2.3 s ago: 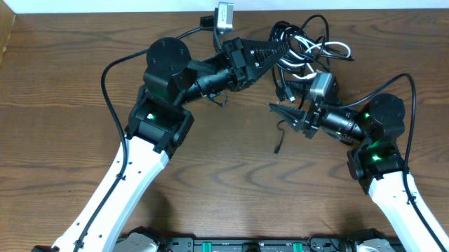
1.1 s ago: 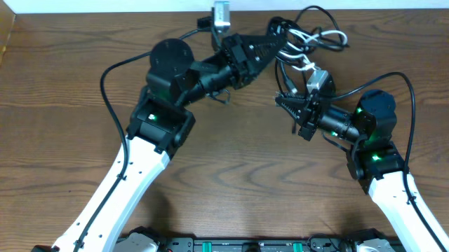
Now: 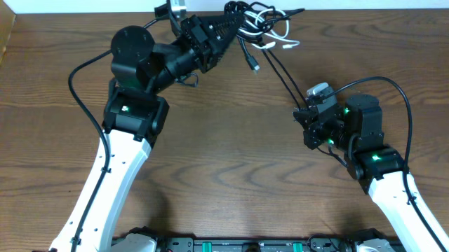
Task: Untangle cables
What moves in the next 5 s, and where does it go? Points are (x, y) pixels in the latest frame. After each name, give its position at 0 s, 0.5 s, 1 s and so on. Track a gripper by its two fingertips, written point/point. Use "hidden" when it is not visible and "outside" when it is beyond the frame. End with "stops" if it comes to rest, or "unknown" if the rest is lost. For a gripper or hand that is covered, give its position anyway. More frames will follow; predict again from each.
black cable: (265, 43) (261, 44) (257, 44) (256, 43) (276, 68) (307, 105) (314, 121) (309, 125) (304, 128) (298, 128) (281, 115)
white cable: (265, 27) (252, 22) (240, 22) (233, 25) (251, 64) (281, 120) (291, 139) (291, 139) (290, 140) (287, 139) (272, 123)
robot's left gripper: (240, 19)/(240, 17) (225, 11)/(225, 10) (211, 11)/(211, 10) (204, 13)/(204, 11) (180, 4)/(180, 2) outside (161, 15)/(161, 14) (185, 60)/(185, 60) (188, 94)/(194, 95) (184, 99)/(193, 99) (185, 102)/(193, 102)
robot's right gripper: (296, 114)/(296, 114) (309, 116)/(309, 116) (331, 113)/(331, 113) (349, 110)/(349, 110) (369, 111)/(369, 111) (385, 118)/(385, 118) (348, 114)/(379, 116) (308, 130)/(331, 114) (287, 135)/(308, 116) (280, 138)/(292, 127) (277, 107)/(277, 107)

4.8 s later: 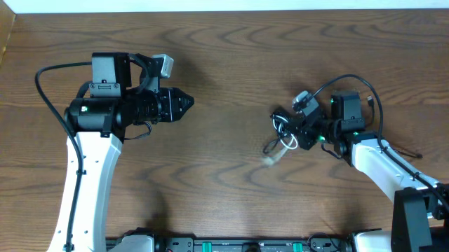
black cable: (295, 127) (265, 100) (260, 112) (261, 110) (259, 108) (257, 107) (252, 98) (243, 82) (233, 70) (222, 64) (232, 70)
white cable: (283, 137) (258, 106) (258, 117) (258, 117) (256, 116) (254, 115) (246, 105) (241, 85) (235, 70) (227, 62) (234, 65)
robot's left gripper: (184, 100)/(193, 100) (192, 105)/(200, 108) (206, 107)/(209, 110) (232, 105)/(236, 119) (234, 95)/(240, 117) (243, 104)/(244, 107) (236, 88)/(238, 90) (230, 80)/(232, 82) (229, 68)/(230, 69) (213, 58)/(216, 58) (218, 61)/(221, 61)
robot's right gripper: (285, 123)/(285, 123) (269, 97)/(269, 97) (269, 108)/(269, 108) (272, 106)/(272, 106) (269, 106)/(269, 106) (266, 106)/(266, 106) (269, 87)/(269, 87) (272, 84)/(274, 80) (252, 100)/(253, 98) (252, 97)/(255, 89) (254, 85)/(258, 79)

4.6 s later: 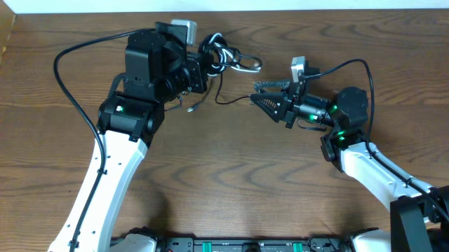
black cable: (220, 63) (235, 71) (244, 73) (245, 74) (242, 74) (234, 78) (256, 95) (258, 107) (262, 103) (265, 85) (259, 87)
white cable: (226, 60) (236, 66) (249, 71) (249, 71) (244, 70) (233, 74) (258, 98) (259, 110) (265, 107) (265, 88) (261, 91)
robot's left gripper: (209, 56)/(212, 57) (225, 64)/(227, 64) (242, 72)/(244, 72) (233, 68)/(235, 69) (217, 69)/(220, 70) (210, 70)/(212, 70) (237, 86)/(238, 88) (248, 93)/(249, 96) (243, 78)/(258, 113) (216, 70)/(248, 89) (225, 67)/(248, 77)
robot's right gripper: (252, 97)/(255, 88) (254, 82)/(257, 78) (258, 74)/(258, 74) (257, 75)/(257, 75) (275, 69)/(275, 69) (286, 66)/(286, 65) (276, 88)/(279, 76) (261, 99)/(261, 96) (265, 92)/(265, 92) (273, 75)/(273, 75) (266, 77)/(266, 77)

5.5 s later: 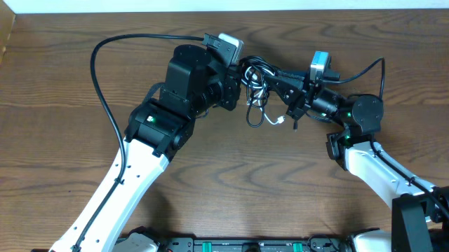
black cable: (257, 83) (257, 83) (256, 83) (260, 91) (242, 105) (252, 106) (262, 105) (260, 106) (258, 106) (257, 105) (256, 101)
white cable: (258, 87) (257, 87) (258, 85) (258, 94) (245, 103) (254, 106) (263, 108) (260, 108) (257, 107) (259, 106) (259, 103)
robot's left gripper: (240, 67)/(241, 68) (242, 64)/(252, 70) (248, 68)/(249, 69) (252, 70)/(253, 71) (241, 74)/(242, 76) (256, 76)/(256, 78) (271, 85)/(272, 86) (265, 71)/(266, 73) (269, 83)/(269, 85) (267, 83)/(268, 85) (262, 74)/(262, 75)
robot's right gripper: (266, 76)/(266, 76) (266, 77)/(266, 77) (265, 77)/(265, 77) (263, 89)/(270, 69) (278, 81)/(285, 64) (276, 78)/(279, 72) (264, 85)/(267, 77) (262, 95)/(269, 71) (258, 104)/(263, 78) (257, 96)/(257, 96) (275, 83)/(275, 83)

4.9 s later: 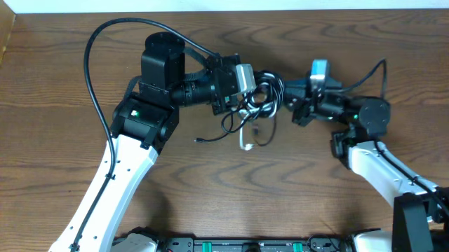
black cable: (257, 104) (253, 92) (262, 106) (261, 110) (261, 109) (264, 101) (259, 91) (249, 92) (250, 95) stops
white cable: (260, 106) (255, 94) (263, 111) (262, 115) (259, 114) (261, 104) (256, 95) (252, 94) (254, 97) (252, 95) (251, 99)
robot's left gripper: (264, 77)/(265, 79) (258, 68)/(258, 70) (269, 84)/(269, 85) (269, 86)/(269, 88) (269, 87)/(269, 88) (262, 74)/(263, 76) (250, 66)/(251, 68) (251, 67)/(252, 69) (255, 71)/(256, 73) (253, 68)/(253, 70) (264, 78)/(264, 79)
robot's right gripper: (267, 88)/(267, 88) (282, 82)/(285, 74) (268, 97)/(274, 73) (265, 102)/(271, 75) (261, 95)/(261, 95) (271, 87)/(271, 87) (284, 79)/(284, 79) (284, 82)/(286, 75) (277, 89)/(283, 71) (276, 91)/(280, 76) (265, 95)/(268, 80)

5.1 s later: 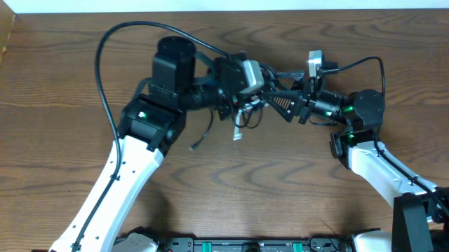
black cable: (250, 98) (262, 90) (281, 73) (288, 68) (286, 62) (272, 69) (261, 72) (260, 72) (260, 73) (260, 73) (254, 83)
white cable: (251, 100) (262, 92) (282, 77) (288, 67) (283, 62) (271, 66) (264, 68) (264, 66) (265, 65) (266, 65) (257, 82)
robot's left gripper: (269, 82)/(269, 84) (277, 89)/(278, 91) (259, 71)/(262, 77) (246, 78)/(248, 81) (254, 89)/(258, 104) (252, 69)/(263, 110) (252, 66)/(263, 106) (254, 63)/(266, 102) (259, 80)/(259, 82) (259, 79)/(260, 80) (263, 75)/(264, 76)
robot's right gripper: (264, 95)/(268, 79) (265, 86)/(265, 86) (290, 73)/(290, 73) (300, 65)/(300, 65) (294, 59)/(294, 59) (279, 65)/(279, 65) (266, 70)/(266, 71) (268, 69)/(268, 69) (268, 69)/(268, 70) (268, 69)/(268, 69) (265, 71)/(267, 76)

